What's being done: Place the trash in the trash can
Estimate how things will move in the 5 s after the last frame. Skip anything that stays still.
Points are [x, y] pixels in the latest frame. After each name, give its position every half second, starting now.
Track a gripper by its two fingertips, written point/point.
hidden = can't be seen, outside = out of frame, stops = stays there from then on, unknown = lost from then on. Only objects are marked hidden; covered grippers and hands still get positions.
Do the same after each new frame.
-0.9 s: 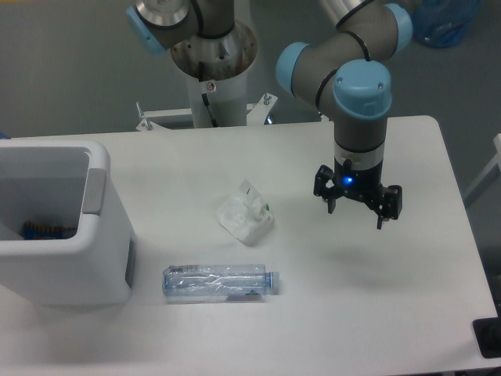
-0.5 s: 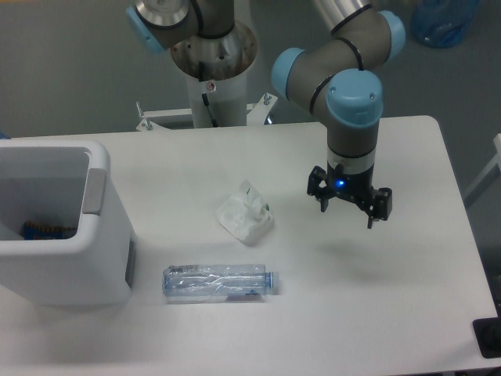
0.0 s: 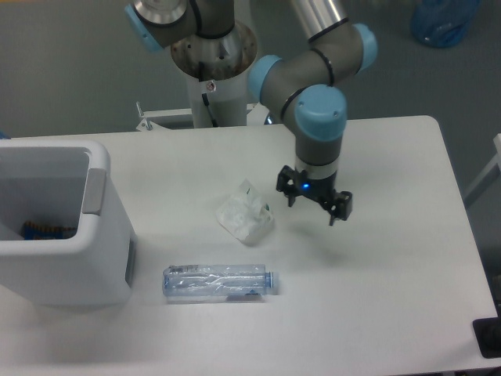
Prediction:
crumpled white wrapper: [246, 214] [245, 215] [244, 215] [239, 213] [229, 210] [182, 210] [127, 213] [73, 215] hidden hidden hidden
gripper: [334, 220]/[296, 203] [293, 229]/[258, 210] [264, 224]/[264, 224] [266, 224]/[266, 224] [264, 222]/[264, 222] [220, 213]/[220, 213] [102, 177]/[102, 177] [74, 194]/[20, 155] [83, 203]/[28, 165] [233, 273]/[184, 248] [248, 293]/[206, 264]

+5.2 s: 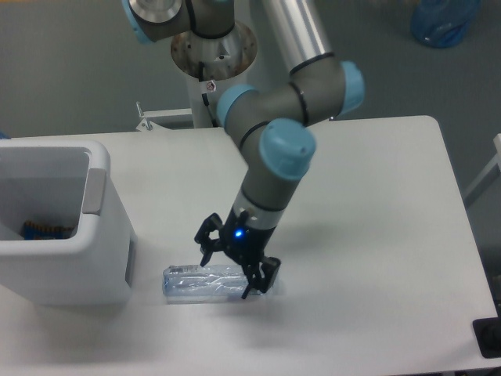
clear plastic bottle: [219, 282] [219, 282] [219, 282] [220, 281] [224, 279] [231, 293] [217, 298] [161, 260] [100, 222] [35, 184] [29, 193]
gripper: [249, 295]/[210, 266] [197, 298]/[173, 263] [177, 300]/[157, 263] [182, 301]/[163, 266] [181, 302]/[171, 284] [191, 314]/[180, 297] [195, 341]/[175, 325] [149, 284]/[121, 262] [52, 192]/[28, 156] outside outside

